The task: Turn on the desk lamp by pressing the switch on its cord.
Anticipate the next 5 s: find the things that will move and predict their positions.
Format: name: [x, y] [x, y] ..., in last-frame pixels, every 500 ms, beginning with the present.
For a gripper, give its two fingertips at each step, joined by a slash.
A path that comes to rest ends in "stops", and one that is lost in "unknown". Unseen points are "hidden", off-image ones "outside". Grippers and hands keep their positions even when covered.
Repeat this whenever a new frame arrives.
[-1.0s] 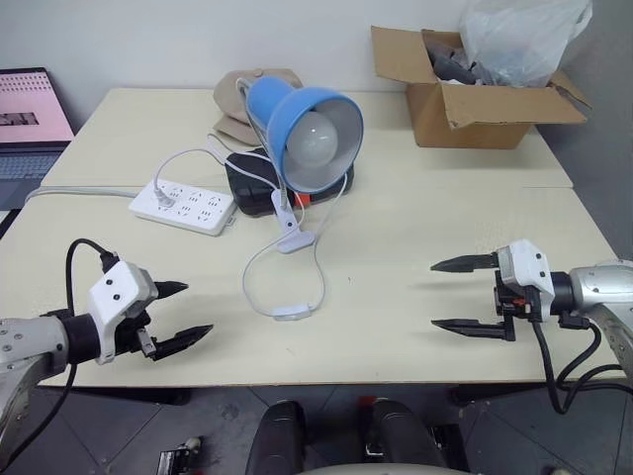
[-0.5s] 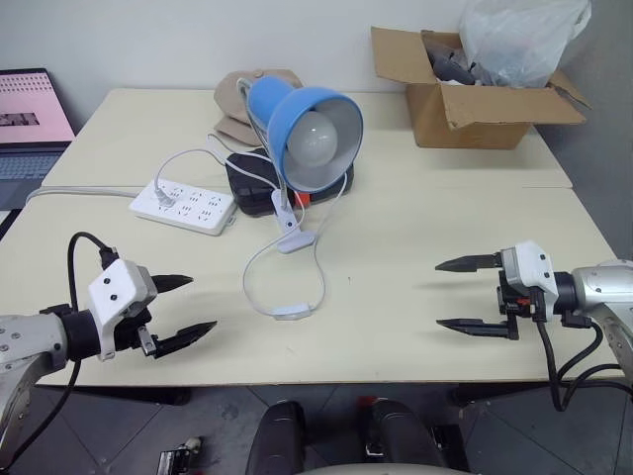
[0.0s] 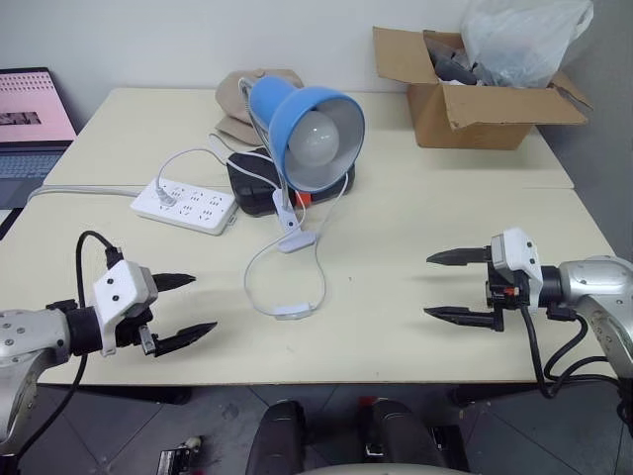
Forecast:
white inline cord switch: [293, 312] [293, 312] [293, 311] [295, 310] [297, 305] [348, 263] [357, 264] [359, 265] [357, 268] stops
left gripper: [197, 278]/[218, 323] [251, 283]/[259, 331] [283, 291]/[286, 328] [293, 304]/[293, 321] [293, 301]/[295, 313] [343, 259]/[347, 272] [351, 261]/[356, 274] [353, 262]/[357, 275] [351, 264]/[355, 277] stops
right gripper: [426, 260]/[423, 310] [417, 263]/[411, 312] [419, 266]/[410, 314] [423, 266]/[412, 315] [422, 259]/[410, 309] [381, 244]/[369, 294] [365, 246]/[355, 293] [358, 250]/[353, 286] [359, 259]/[358, 277] [360, 256]/[359, 279] [382, 247]/[374, 289]

